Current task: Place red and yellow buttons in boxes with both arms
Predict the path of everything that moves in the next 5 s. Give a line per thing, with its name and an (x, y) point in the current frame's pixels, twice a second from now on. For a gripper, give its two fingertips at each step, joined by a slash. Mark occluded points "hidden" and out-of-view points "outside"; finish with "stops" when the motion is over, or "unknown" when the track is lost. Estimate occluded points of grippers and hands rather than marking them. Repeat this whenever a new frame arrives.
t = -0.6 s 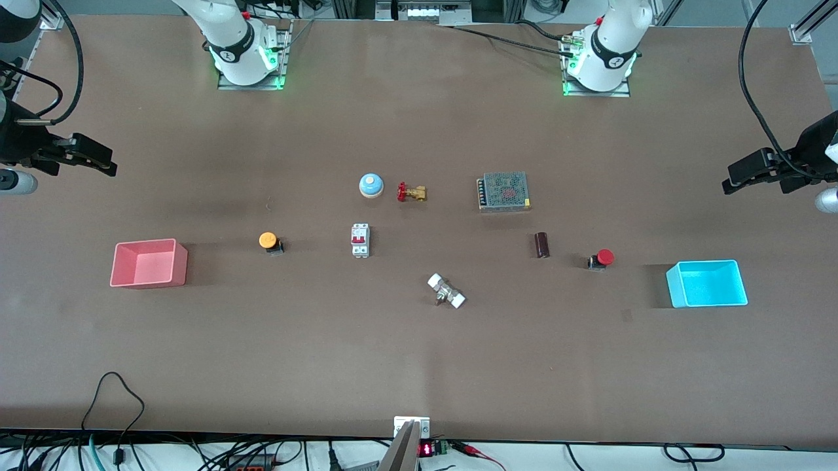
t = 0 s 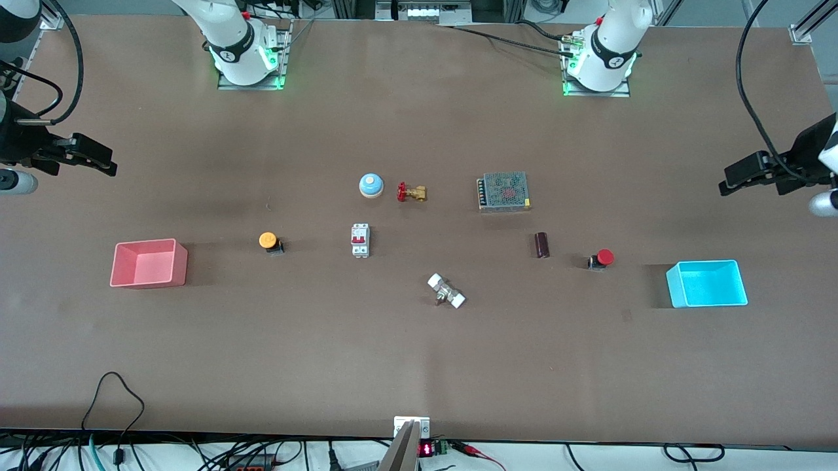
yellow push button: (271, 243) (271, 243) (271, 243) (271, 243) (271, 243) (271, 243) (271, 243) (271, 243) (271, 243) (191, 247) (156, 254)
red push button: (601, 259) (601, 259) (601, 259) (601, 259) (601, 259) (601, 259) (609, 263) (678, 267) (719, 275) (721, 279) (718, 282)
robot's left gripper: (722, 191)/(775, 190) (663, 219)/(711, 221) (608, 257)/(648, 261) (593, 266)/(628, 267) (585, 258)/(618, 258) (588, 256)/(606, 256) (599, 260)/(614, 260) (671, 265)/(687, 263) (708, 274)/(725, 272) (712, 279)/(727, 276) (701, 285)/(715, 283)
robot's right gripper: (60, 171)/(112, 171) (61, 172)/(114, 172) (124, 205)/(170, 201) (222, 224)/(262, 223) (253, 237)/(290, 234) (243, 245)/(280, 241) (249, 248)/(284, 244) (255, 249)/(281, 245) (263, 249)/(276, 247) (203, 250)/(218, 248) (114, 261)/(129, 258)

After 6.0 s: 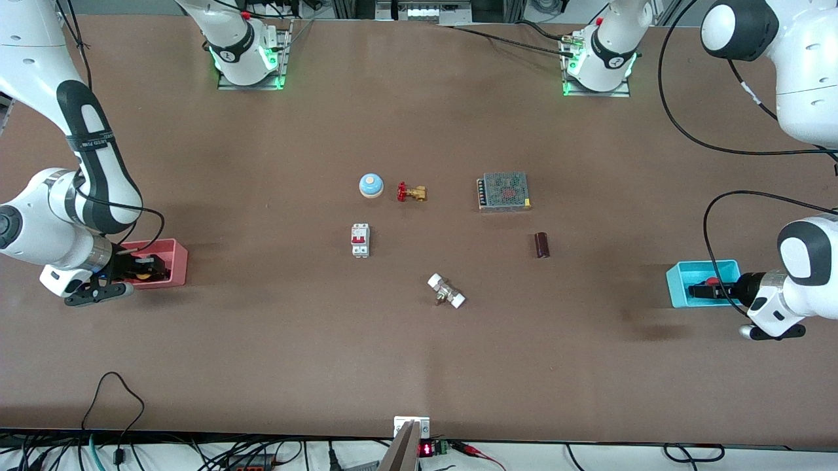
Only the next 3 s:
robot's left gripper: (691, 291)/(720, 289) (720, 292)/(758, 291) (721, 256)/(766, 255) (718, 216)/(768, 215) (716, 194)/(765, 189) (721, 194)/(771, 189) (722, 188)/(774, 184)
robot's right gripper: (147, 278)/(160, 275) (143, 278)/(167, 273) (137, 277)/(168, 270) (109, 263)/(146, 253) (76, 223)/(124, 216) (61, 173)/(115, 168) (70, 171)/(122, 169)

